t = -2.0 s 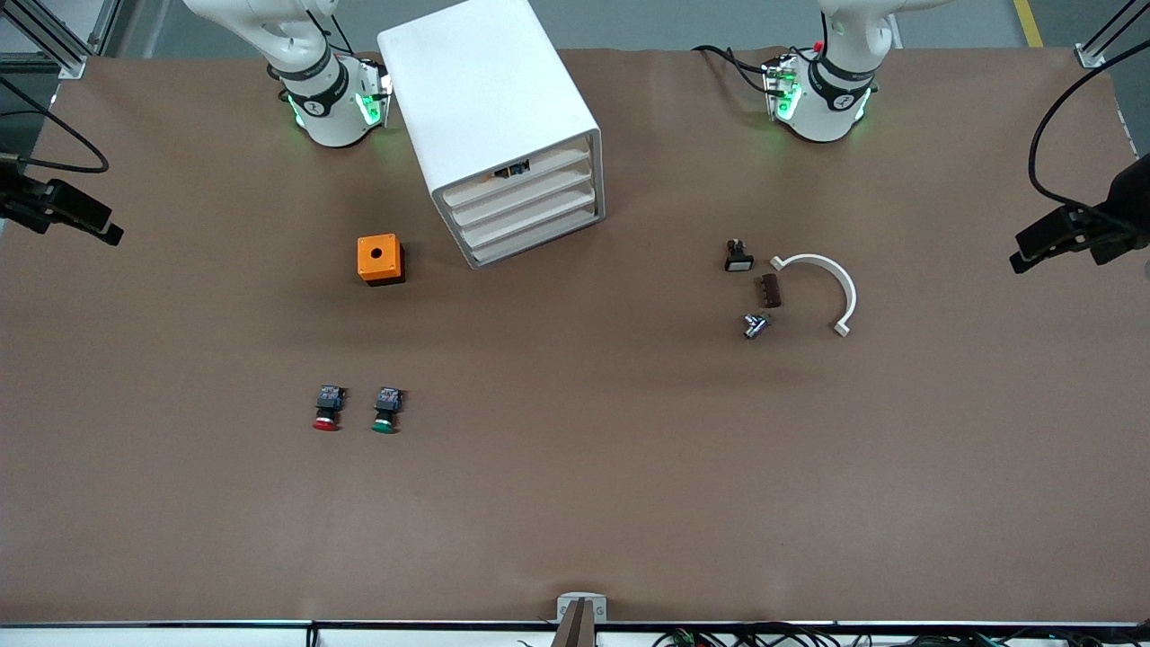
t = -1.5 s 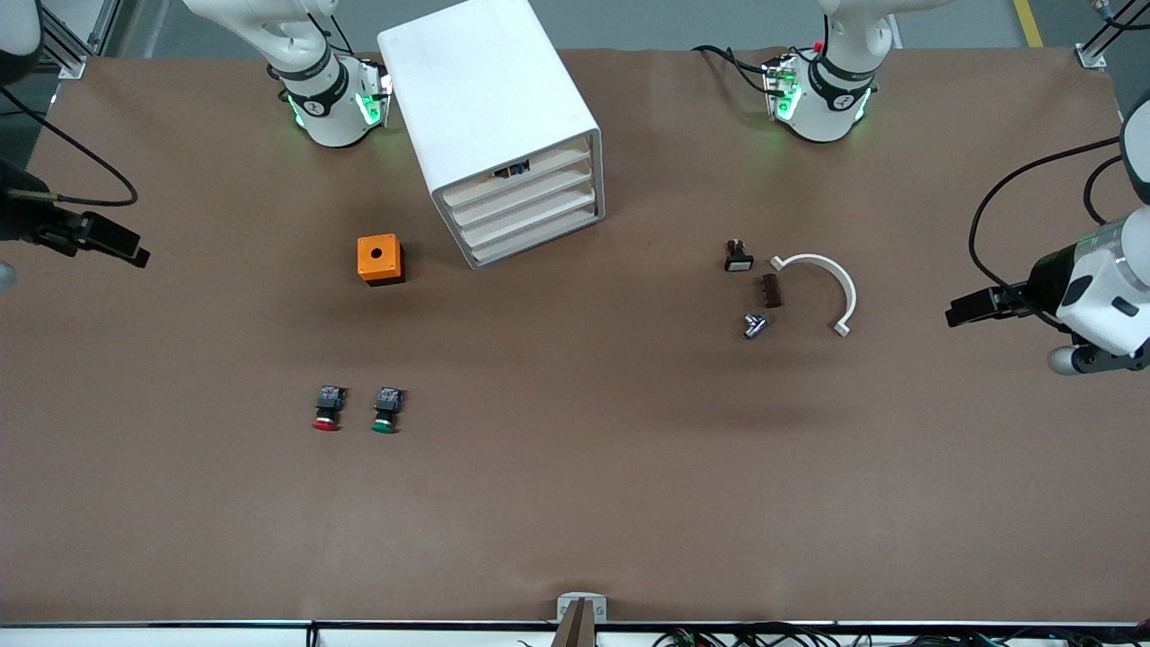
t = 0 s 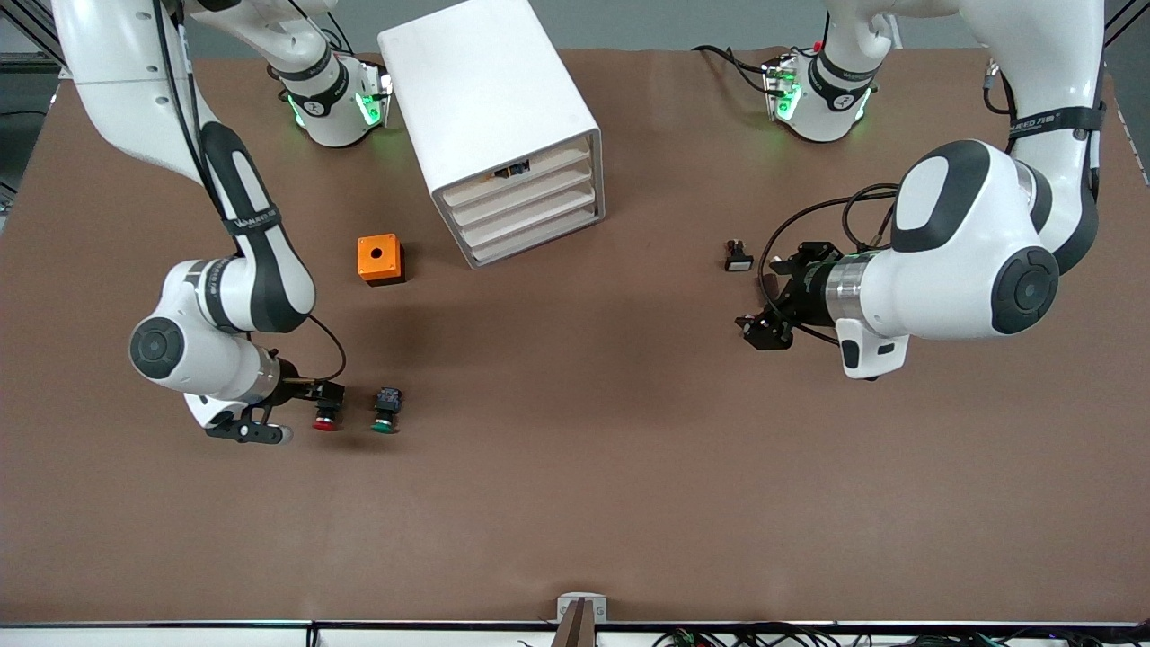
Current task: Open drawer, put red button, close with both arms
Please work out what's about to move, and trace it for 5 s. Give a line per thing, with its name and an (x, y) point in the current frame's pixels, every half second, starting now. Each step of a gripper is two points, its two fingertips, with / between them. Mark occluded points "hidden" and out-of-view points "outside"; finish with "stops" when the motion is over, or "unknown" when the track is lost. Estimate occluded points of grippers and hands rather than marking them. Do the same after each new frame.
red push button: (329, 408) (329, 408) (328, 409) (324, 411) (305, 395) (282, 367) (290, 348) (321, 328) (334, 304) (389, 283) (459, 266)
white drawer: (510, 167) (510, 167) (510, 167) (510, 167) (510, 167) (510, 167) (510, 167) (510, 167) (512, 172) (525, 200) (534, 220)
robot's left gripper: (741, 322)/(771, 270) (708, 317)/(731, 260) (672, 316)/(689, 257) (643, 297)/(652, 241) (624, 255)/(629, 210) (591, 218)/(594, 190) (567, 201)/(568, 179) (554, 198)/(551, 179) (549, 189)/(548, 184) (575, 239)/(574, 233) (581, 258)/(581, 249)
robot's right gripper: (290, 392)/(336, 397) (302, 395)/(345, 401) (314, 396)/(339, 400) (315, 400)/(334, 402) (296, 383)/(316, 385) (274, 351)/(295, 356) (285, 330)/(306, 339) (323, 310)/(343, 323) (330, 285)/(347, 302) (399, 260)/(413, 280) (474, 244)/(485, 265)

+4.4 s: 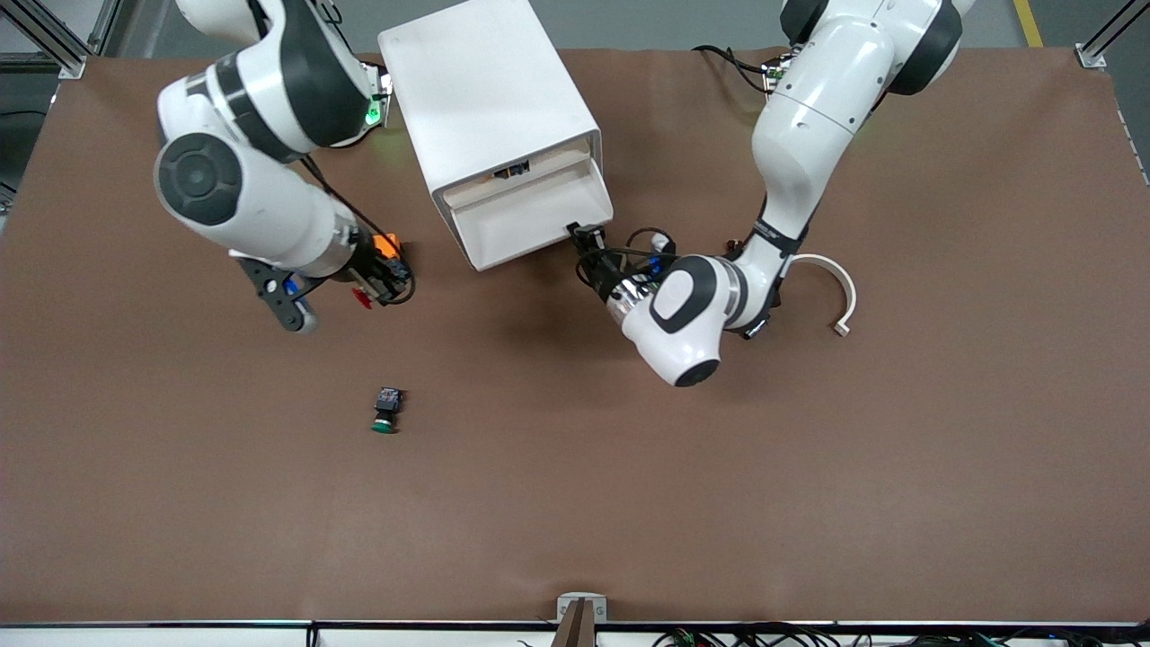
red push button: (377, 286) (452, 268) (497, 257) (533, 251) (543, 259) (543, 259) (543, 259) (543, 259) (543, 259) (543, 259) hidden
white drawer: (523, 196) (534, 219) (535, 221) (535, 223) (535, 223) (535, 223) (535, 223) (535, 223) (535, 223) (535, 222) (523, 198)
robot's left gripper: (569, 230)/(568, 225) (581, 255)/(580, 247) (602, 307)/(602, 271) (683, 359)/(684, 309) (730, 366)/(742, 311) (746, 363)/(773, 313) (717, 364)/(757, 327) (627, 340)/(672, 314) (579, 312)/(626, 292) (554, 299)/(599, 280) (522, 262)/(567, 245)
robot's right gripper: (385, 263)/(400, 283) (461, 248)/(473, 269) (516, 233)/(525, 253) (544, 237)/(551, 257) (543, 237)/(554, 269) (484, 244)/(506, 293) (365, 275)/(396, 321) (265, 288)/(312, 322) (164, 298)/(219, 318) (83, 293)/(147, 304) (21, 253)/(95, 259)

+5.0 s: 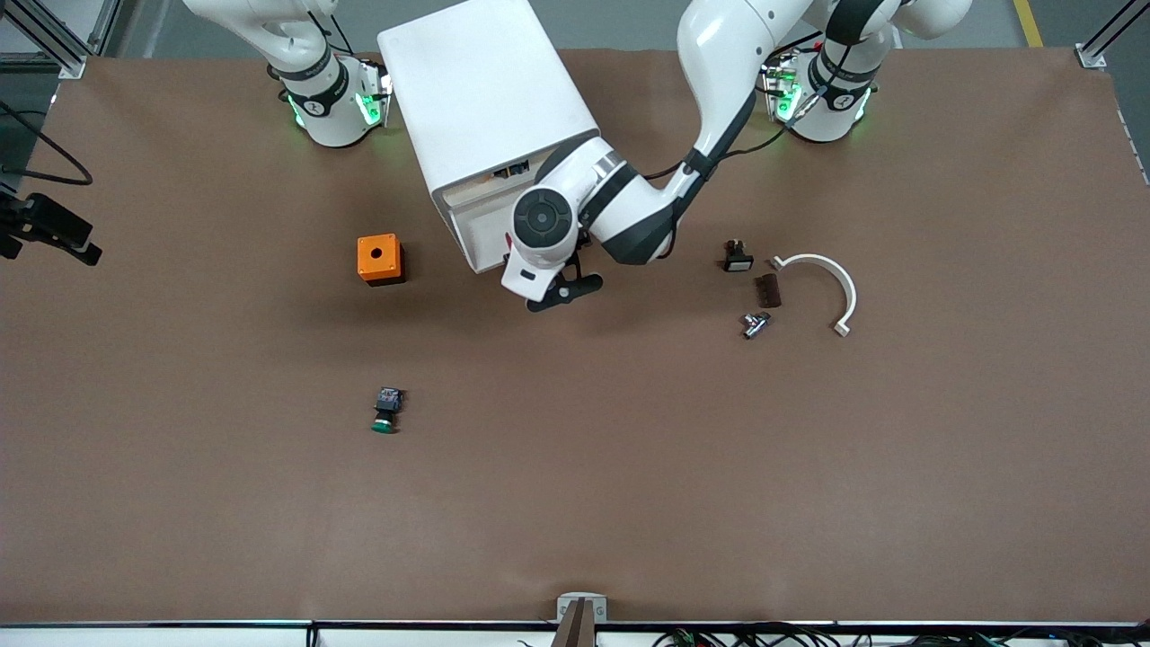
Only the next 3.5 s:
white drawer: (523, 198) (512, 171) stops
robot's left gripper: (522, 262)/(567, 245) (503, 222)/(547, 208) (530, 274)/(574, 253) (721, 380)/(767, 344) (872, 367)/(931, 334) (987, 305)/(1059, 281) (998, 239)/(1074, 222) (962, 214)/(1037, 204)

